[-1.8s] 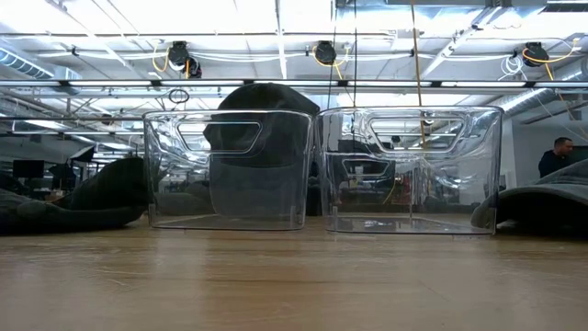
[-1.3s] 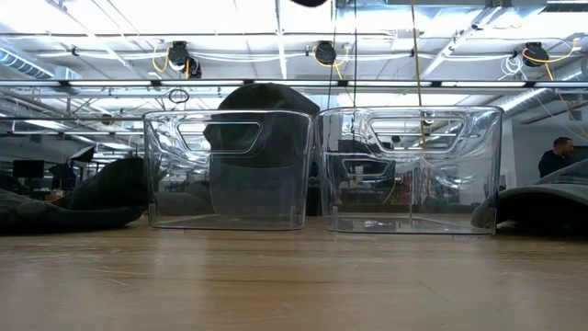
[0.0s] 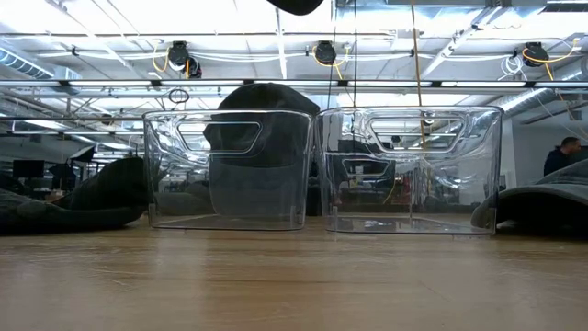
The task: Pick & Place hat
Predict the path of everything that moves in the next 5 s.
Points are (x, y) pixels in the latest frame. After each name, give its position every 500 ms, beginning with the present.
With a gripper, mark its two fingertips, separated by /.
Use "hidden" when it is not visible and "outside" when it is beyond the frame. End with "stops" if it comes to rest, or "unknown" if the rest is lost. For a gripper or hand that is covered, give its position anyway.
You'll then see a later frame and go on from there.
dark gray baseball cap: (297, 5) (305, 3) (313, 2) (257, 29) (248, 72) (253, 110) (253, 133) (255, 143) (256, 150) stops
robot's left gripper: outside outside outside outside (250, 19)/(248, 18) (254, 55)/(252, 53) (261, 88)/(260, 88) (257, 103)/(256, 104) (265, 60)/(265, 54) (260, 55)/(260, 55) (262, 96)/(262, 96)

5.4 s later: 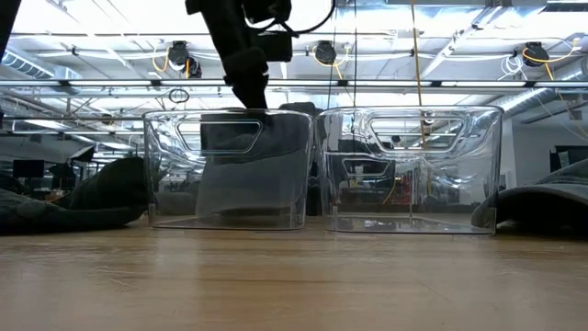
robot's left gripper: (268, 126)/(268, 126) (269, 136)/(269, 136) (271, 59)/(273, 53) outside outside outside outside outside outside outside outside
robot's right gripper: outside outside outside outside outside outside outside outside outside outside/(533, 17) (557, 80)/(572, 78)

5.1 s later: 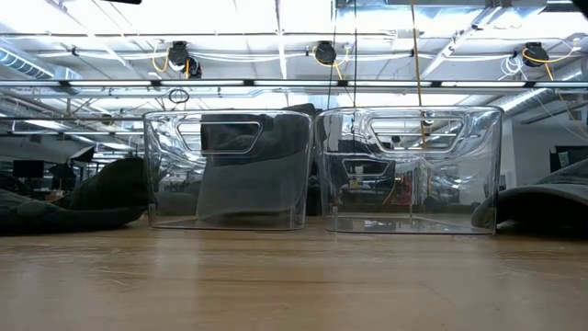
dark gray baseball cap: (549, 200) (549, 200) (549, 200) (547, 201) (540, 190) (549, 158) (555, 131) (546, 99) (544, 121) (544, 129) (544, 129)
robot's right gripper: (559, 93)/(573, 86) (567, 154)/(580, 127) (586, 198)/outside outside outside outside outside outside outside outside outside

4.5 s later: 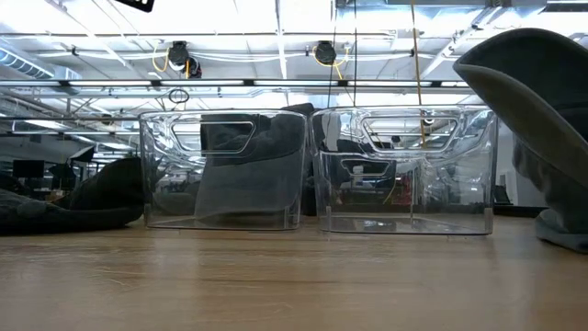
dark gray baseball cap: (544, 129) (544, 129) (544, 129) (544, 129) (543, 122) (541, 106) (539, 89) (496, 68) (390, 41) (368, 42) (321, 29)
robot's left gripper: outside outside outside outside outside outside outside outside outside outside (222, 8)/outside
robot's right gripper: outside outside outside outside/(463, 23) (525, 20)/(483, 74) (522, 46)/(509, 66) (537, 30)/(537, 31) outside outside outside outside

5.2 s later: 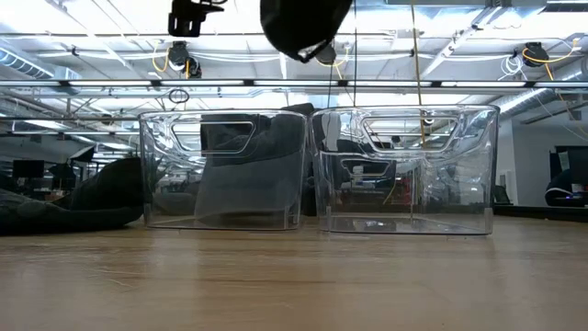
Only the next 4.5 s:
dark gray baseball cap: (304, 22) (297, 15) (275, 13) (270, 13) (264, 11) (262, 10) (262, 10) hidden (252, 6) hidden
robot's left gripper: (222, 12)/outside (230, 12)/outside outside outside outside outside outside outside outside outside

